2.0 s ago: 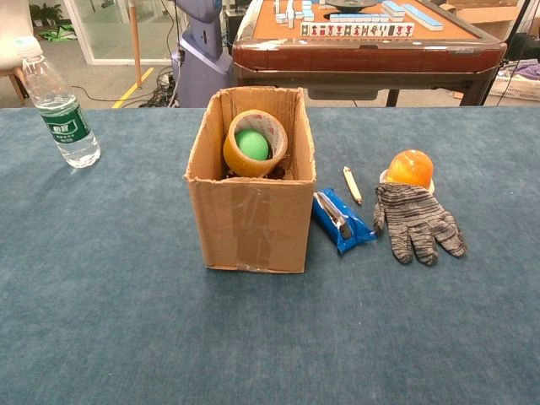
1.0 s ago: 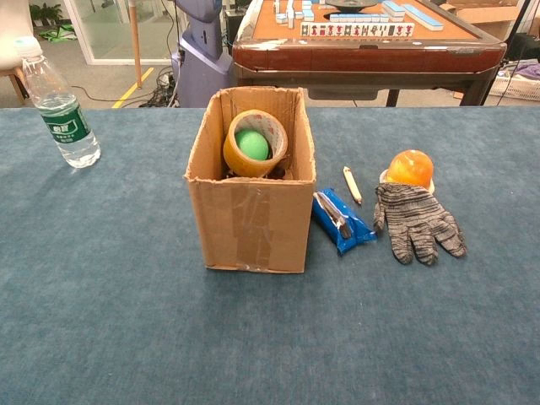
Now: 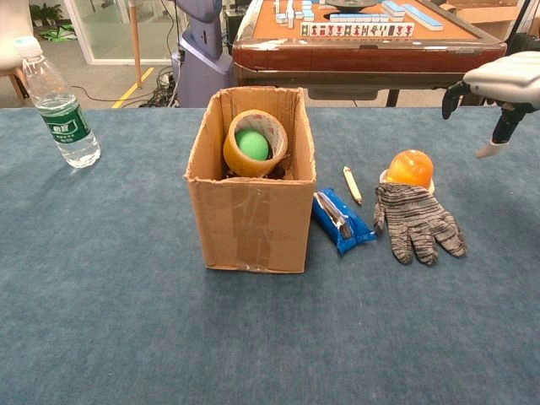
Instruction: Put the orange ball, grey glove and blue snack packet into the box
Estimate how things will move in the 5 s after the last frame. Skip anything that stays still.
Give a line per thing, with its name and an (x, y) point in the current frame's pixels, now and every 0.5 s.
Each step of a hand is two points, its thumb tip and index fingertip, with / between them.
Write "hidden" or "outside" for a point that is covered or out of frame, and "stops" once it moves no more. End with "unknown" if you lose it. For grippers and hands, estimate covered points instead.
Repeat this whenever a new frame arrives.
orange ball-shaped jelly cup: (408, 173) (408, 173) (408, 173) (408, 172) (401, 155) (371, 98) (316, 70) (278, 87) hidden hidden hidden
white five-fingered robot hand: (478, 154)/(445, 117) (447, 172)/(418, 138) (428, 186)/(400, 154) (425, 189)/(396, 157) (415, 173)/(390, 137) (389, 118)/(359, 74) (338, 93)/(301, 41) (294, 112)/(242, 40) (298, 113)/(228, 8) (383, 117)/(328, 28) (413, 153)/(366, 78)

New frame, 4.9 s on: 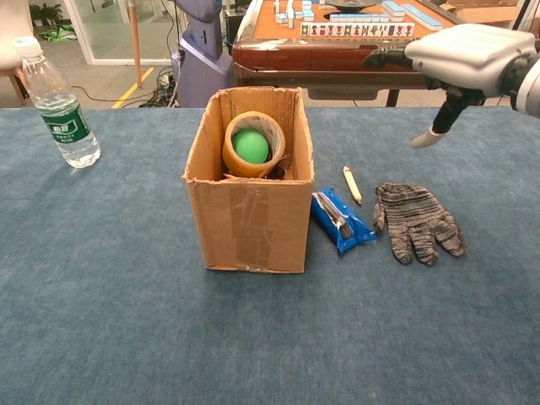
grey knitted glove: (417, 221) (417, 221) (417, 222) (418, 223) (400, 189) (353, 126) (291, 89) (274, 127) (276, 132) (282, 138) (257, 171)
white five-fingered robot hand: (414, 144)/(366, 65) (410, 188)/(365, 128) (408, 218)/(370, 175) (408, 221)/(390, 192) (395, 184)/(394, 162) (354, 117)/(359, 90) (294, 76)/(301, 43) (273, 122)/(232, 49) (279, 122)/(228, 44) (284, 132)/(239, 35) (264, 155)/(217, 62)

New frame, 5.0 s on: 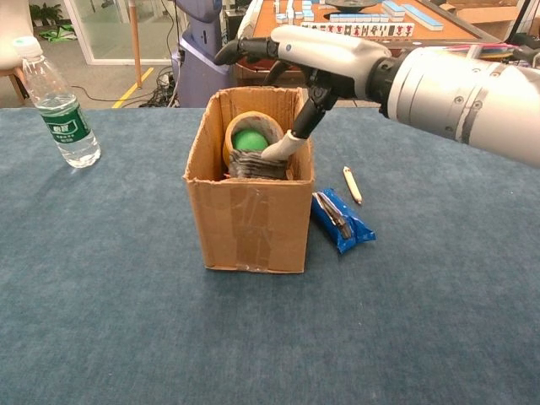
blue snack packet: (339, 220) (339, 220) (339, 220) (339, 220) (339, 220) (339, 220) (345, 221) (359, 222) (371, 224) stops
white five-fingered robot hand: (264, 155)/(217, 62) (310, 126)/(256, 25) (377, 123)/(330, 42) (381, 143)/(361, 133) (355, 172)/(339, 176) (336, 193)/(320, 199) (342, 197)/(324, 202) (367, 188)/(355, 203) (396, 187)/(381, 188) (409, 213)/(373, 184) (403, 233)/(356, 198)

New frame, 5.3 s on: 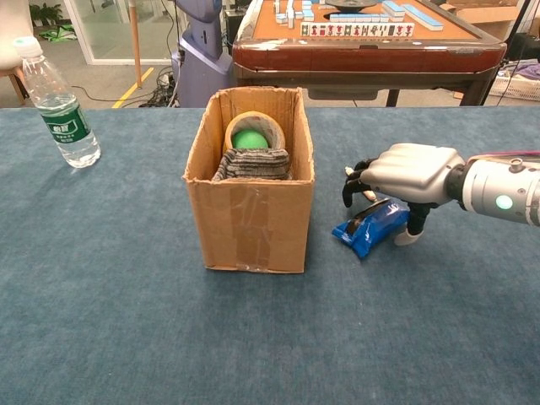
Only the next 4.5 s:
blue snack packet: (372, 226) (373, 226) (376, 208) (368, 138) (307, 103) (259, 127) (243, 152) stops
white five-fingered robot hand: (397, 241)/(348, 206) (397, 237)/(365, 210) (398, 216)/(374, 189) (390, 151)/(367, 116) (331, 117)/(307, 79) (289, 123)/(247, 72) (318, 123)/(259, 54) (380, 112)/(319, 37) outside outside

